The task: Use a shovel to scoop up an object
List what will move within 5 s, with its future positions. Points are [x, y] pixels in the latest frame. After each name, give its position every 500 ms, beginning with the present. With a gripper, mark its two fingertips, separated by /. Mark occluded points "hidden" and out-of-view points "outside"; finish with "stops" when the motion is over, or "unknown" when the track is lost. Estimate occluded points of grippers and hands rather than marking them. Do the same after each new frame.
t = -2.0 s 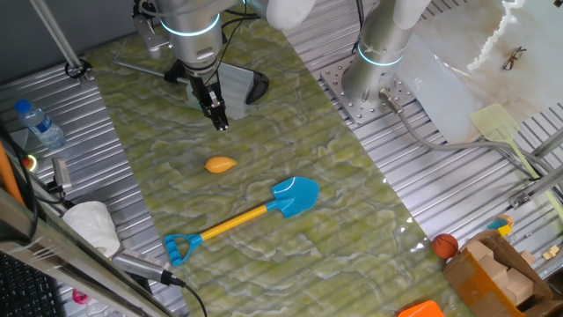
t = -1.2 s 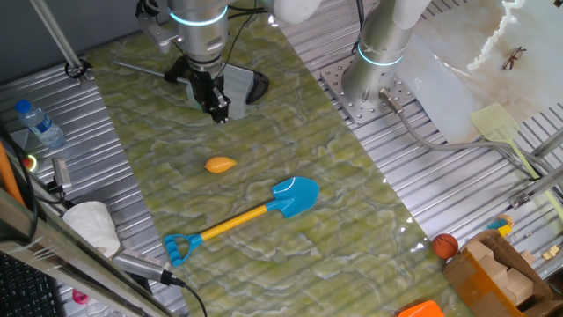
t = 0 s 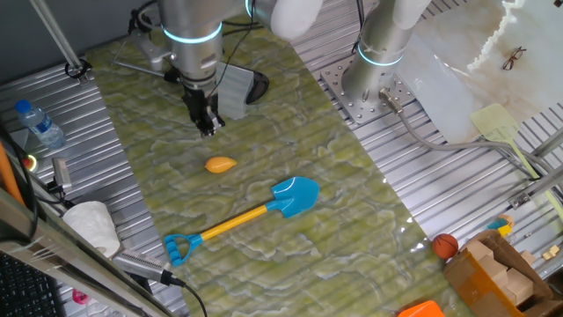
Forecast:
gripper: [206, 134]/[206, 134] [206, 149]/[206, 149] [210, 162]/[210, 162] [219, 171]/[219, 171] [219, 175]/[219, 175] stops

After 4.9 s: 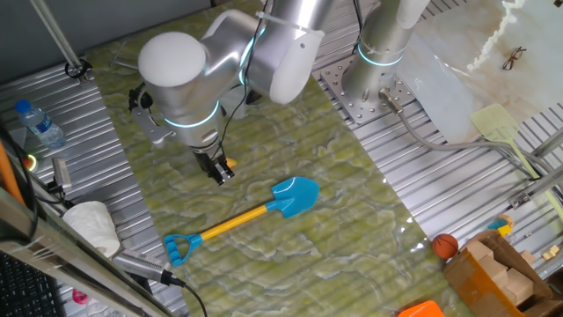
gripper: [219, 178]/[219, 178] [224, 182]/[222, 180] [237, 204]/[229, 192] [240, 210]/[233, 197] [237, 216]/[230, 203] [233, 224]/[227, 211] [233, 227]/[227, 213] stops

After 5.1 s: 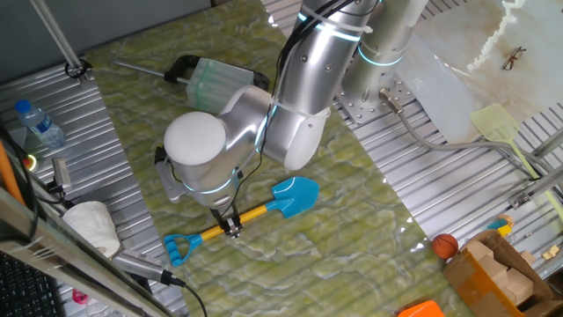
blue and yellow toy shovel: [245, 218] [243, 217] [241, 216] [237, 215] [230, 214] [221, 224] [212, 234] [208, 232] [209, 226] [216, 212] [219, 210]
gripper: [234, 230]/[227, 218] [232, 228]/[229, 221] [231, 226]/[228, 222] [230, 223]/[226, 219] [228, 224]/[223, 220] [220, 242]/[214, 239] [218, 248]/[212, 248] [216, 246]/[210, 248] [215, 234]/[208, 236] [223, 219]/[217, 220] [223, 222]/[217, 223]

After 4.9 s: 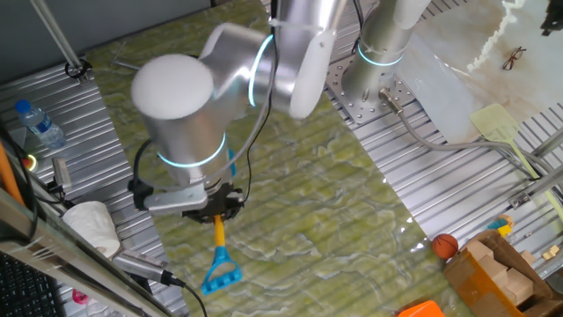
blue and yellow toy shovel: [217, 210] [224, 213] [222, 216] [220, 224] [219, 232] [218, 229] [218, 230] [218, 230] [218, 229] stops
gripper: [224, 220]/[217, 221] [229, 226]/[222, 227] [226, 232]/[220, 233] [225, 241]/[218, 242] [224, 241]/[217, 242] [222, 241]/[215, 241] [222, 241]/[215, 241] [221, 239]/[215, 239] [220, 240]/[214, 240] [221, 238]/[215, 238] [219, 235]/[212, 235]

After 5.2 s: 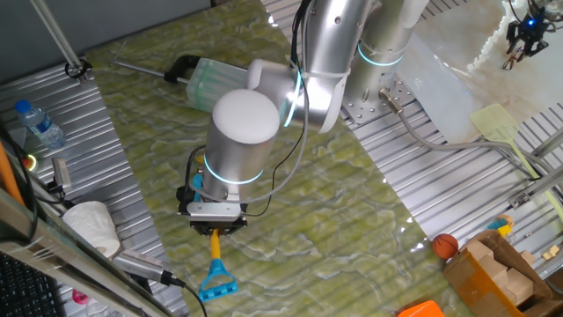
blue and yellow toy shovel: [215, 225] [211, 222] [207, 220] [205, 217] [203, 214] [200, 208] [197, 203] [194, 199] [190, 192] [186, 188] [185, 186]
gripper: [218, 236]/[212, 236] [214, 234]/[207, 234] [210, 230]/[204, 230] [208, 228]/[202, 228] [206, 225]/[200, 224] [203, 220]/[197, 219] [200, 215]/[194, 215] [196, 211]/[190, 210] [192, 205]/[186, 204] [189, 200]/[183, 200] [187, 196]/[182, 196]

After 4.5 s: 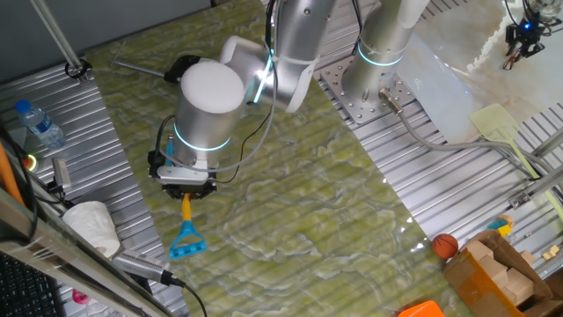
blue and yellow toy shovel: [186, 188] [185, 186] [183, 182] [181, 177] [181, 176] [181, 173] [181, 170] [180, 168] [181, 168] [180, 170] [177, 173]
gripper: [189, 201]/[183, 201] [188, 196]/[182, 196] [186, 195]/[180, 195] [184, 189]/[178, 189] [184, 189]/[178, 189] [183, 185]/[177, 184] [182, 183]/[176, 182] stops

